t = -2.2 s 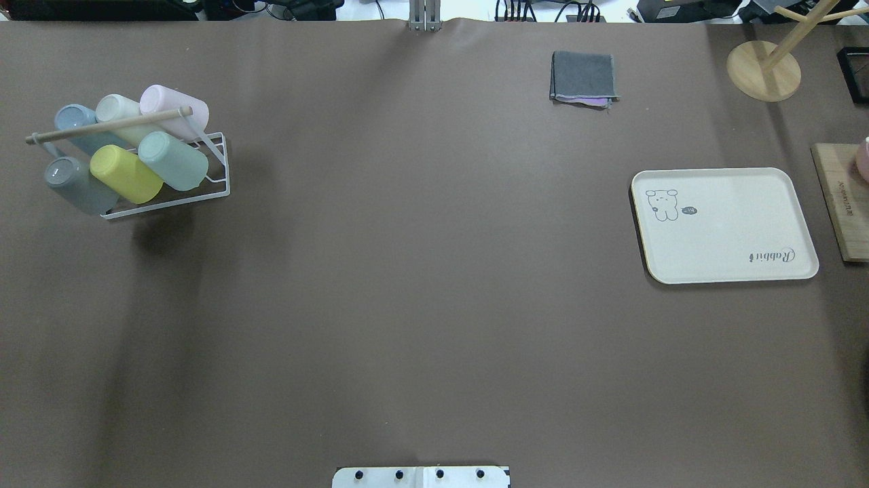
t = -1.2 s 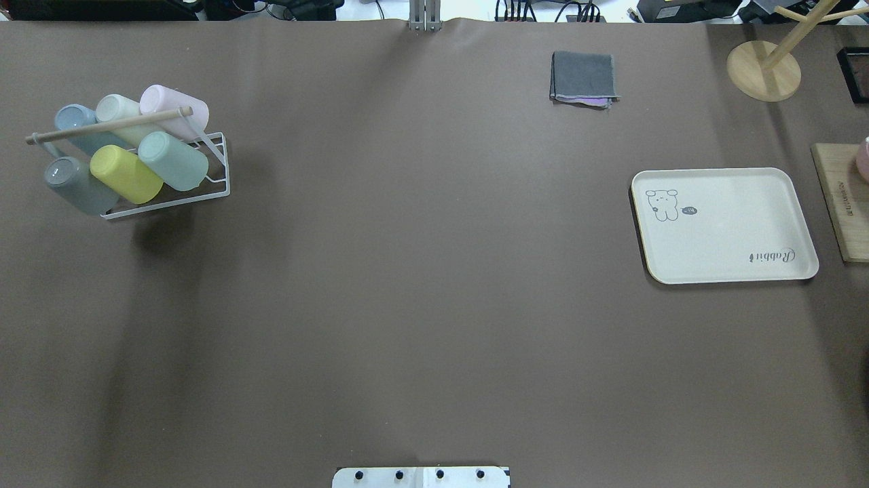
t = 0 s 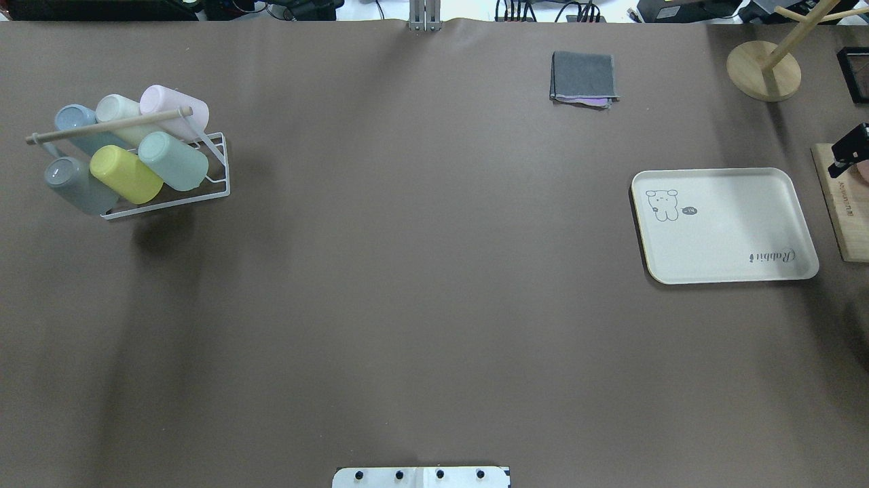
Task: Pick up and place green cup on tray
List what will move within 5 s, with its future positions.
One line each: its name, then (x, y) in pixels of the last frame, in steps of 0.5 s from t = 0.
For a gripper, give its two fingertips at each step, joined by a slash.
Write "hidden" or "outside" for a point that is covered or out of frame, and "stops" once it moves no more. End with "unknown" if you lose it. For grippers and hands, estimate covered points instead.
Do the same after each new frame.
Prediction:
white rectangular tray: (724, 225) (724, 225) (724, 225) (724, 225) (724, 225) (725, 225) (729, 223) (732, 212) (736, 201) (714, 184) (671, 162)
robot's left gripper: outside outside outside outside outside/(39, 106) (112, 88)/(149, 132) (202, 134)/(218, 194) (216, 137)/(200, 194) (216, 159)/(183, 204) (201, 172)/(159, 208) (167, 171)/(121, 202)
robot's right gripper: (832, 175)/outside (795, 192)/(844, 194) (793, 219)/(834, 219) (799, 234)/(833, 233) (798, 242)/(825, 241) (801, 245)/(818, 244) (807, 245)/(812, 244) (804, 237)/(808, 237) (822, 219)/(825, 219) (836, 203)/(838, 204) (798, 185)/(801, 185)

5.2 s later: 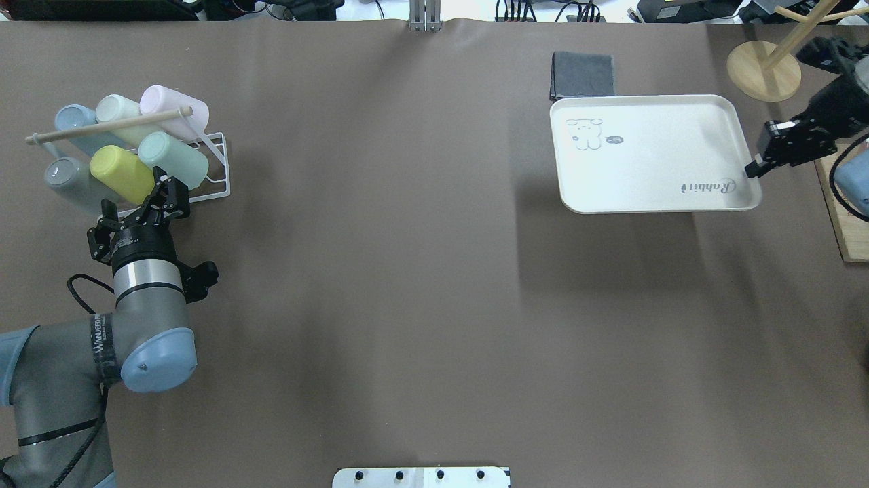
white rectangular tray: (654, 153) (542, 165) (435, 177) (391, 210) (386, 237) (384, 253) stops
green cup: (172, 160) (172, 160) (172, 160) (172, 160) (172, 160) (171, 160) (167, 160) (164, 159) (163, 146) (171, 125) (182, 102)
robot's left gripper: (159, 171)/(111, 200) (182, 176)/(134, 203) (201, 181)/(155, 206) (205, 178)/(160, 203) (197, 163)/(153, 190) (201, 158)/(157, 183) (196, 149)/(154, 175) (191, 143)/(149, 167) (187, 135)/(153, 154) (164, 97)/(128, 119) (154, 64)/(125, 93)
robot's right gripper: (747, 174)/(749, 175) (619, 175)/(621, 176) (527, 203)/(529, 204) (484, 233)/(487, 234) (474, 261)/(476, 261) (469, 267)/(480, 268) (482, 228)/(523, 234) (591, 199)/(637, 197) (744, 223)/(787, 213) outside outside

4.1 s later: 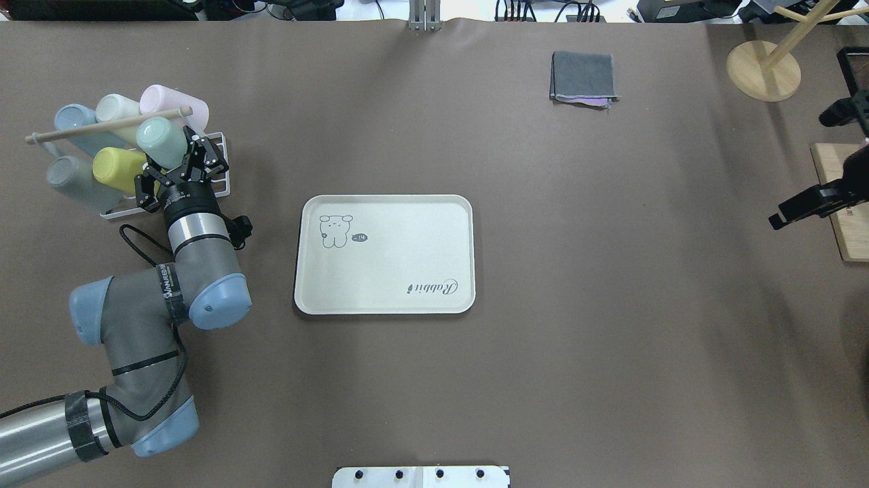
green cup: (163, 144) (173, 121) (184, 97) (247, 115) (342, 158) (387, 195) (394, 216) (392, 225) (394, 227) (400, 227) (405, 226)
robot's left gripper: (187, 130)/(152, 149) (155, 89)/(119, 112) (168, 63)/(143, 93) (247, 85)/(252, 125) (336, 136)/(359, 172) (390, 178)/(414, 211) (390, 208)/(411, 238) (389, 217)/(410, 243) (399, 219)/(421, 245) stops
robot's right gripper: (773, 224)/(816, 213) outside outside outside outside outside outside stops

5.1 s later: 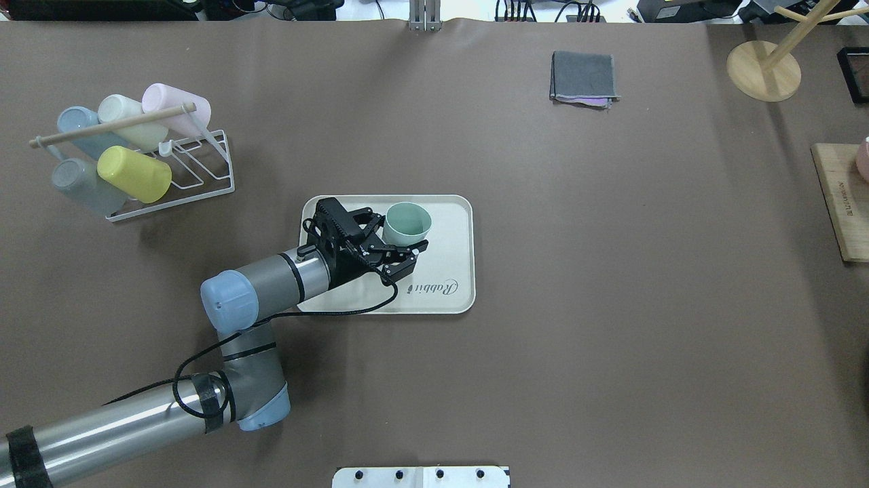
green cup: (406, 226) (400, 234) (394, 241) stops
robot's left gripper: (403, 217)/(426, 243) (398, 214)/(428, 248) (378, 213)/(408, 248) (362, 187)/(394, 224) (307, 79)/(353, 113) outside outside outside outside outside outside

